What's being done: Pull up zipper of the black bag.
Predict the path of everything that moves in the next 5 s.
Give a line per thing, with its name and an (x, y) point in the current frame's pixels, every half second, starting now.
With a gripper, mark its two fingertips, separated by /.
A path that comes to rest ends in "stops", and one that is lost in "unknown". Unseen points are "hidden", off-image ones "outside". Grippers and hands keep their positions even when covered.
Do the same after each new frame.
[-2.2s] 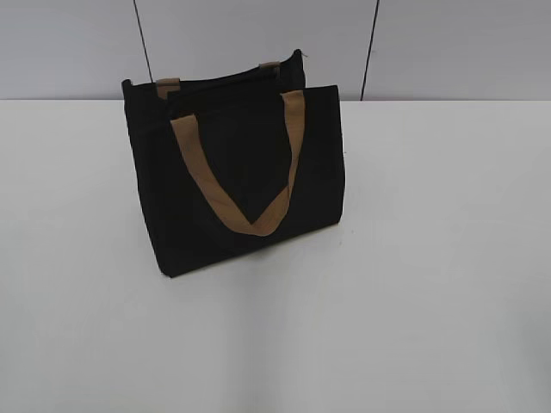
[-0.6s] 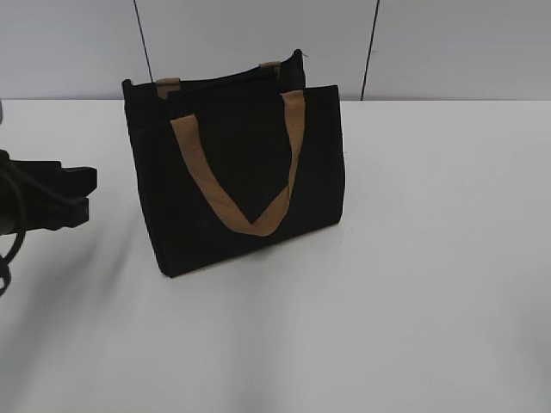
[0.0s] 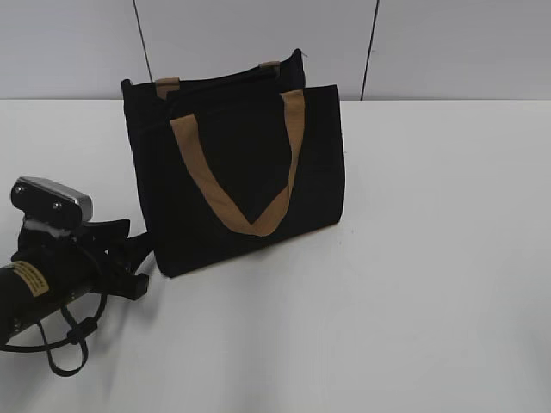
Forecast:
metal zipper pull with ring: hidden hidden hidden hidden (126, 141) (107, 106) (118, 97) (142, 106) stops
robot's left gripper: (126, 227)/(149, 237) (144, 198)/(166, 208) (162, 194)/(177, 203) (172, 201)/(173, 202) (130, 167)/(132, 168) (108, 128)/(110, 129) (94, 113)/(96, 114) stops
robot's right gripper: outside outside outside outside outside outside outside outside (454, 193)/(477, 167) (276, 169)/(298, 141) (177, 142)/(199, 111)

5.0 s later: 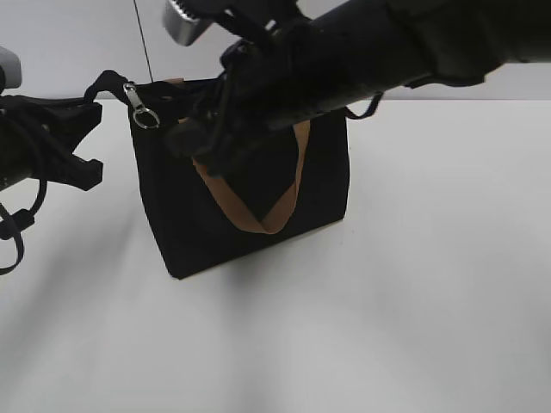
metal zipper pull with ring: (141, 106) (139, 106) (139, 105) (139, 102) (138, 99) (141, 95) (156, 99) (178, 89) (221, 72) (259, 63) (292, 55)
robot's left gripper: (91, 110)/(93, 111) (92, 115)/(94, 115) (92, 115)/(94, 115) (92, 115)/(94, 116) (92, 118)/(94, 119) (93, 125)/(95, 126) (94, 132)/(96, 132) (94, 138)/(96, 138) (86, 137)/(88, 138) (71, 147)/(72, 148) (54, 151)/(55, 151)
robot's right gripper: (177, 142)/(199, 111) (152, 136)/(166, 117) (152, 133)/(166, 117) (152, 123)/(162, 112) (157, 114)/(157, 114) (176, 96)/(176, 96) (184, 103)/(184, 103) (205, 86)/(205, 86) (254, 68)/(254, 68) (289, 57)/(289, 57) (331, 46)/(331, 46)

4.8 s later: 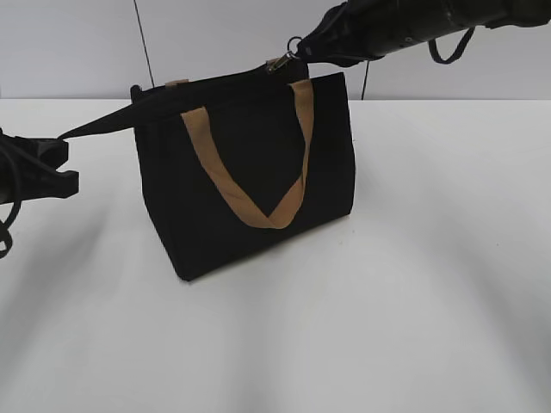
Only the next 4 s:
metal zipper pull with ring: (285, 55) (301, 62) (297, 82) stops
robot's left gripper: (55, 150)/(56, 151) (53, 151)/(57, 152) (31, 159)/(81, 163) outside/(45, 182) outside outside stops
robot's right gripper: (314, 50)/(314, 50) (324, 52)/(324, 51) (300, 56)/(330, 42) (391, 122)/(424, 103) (528, 195)/outside outside stops

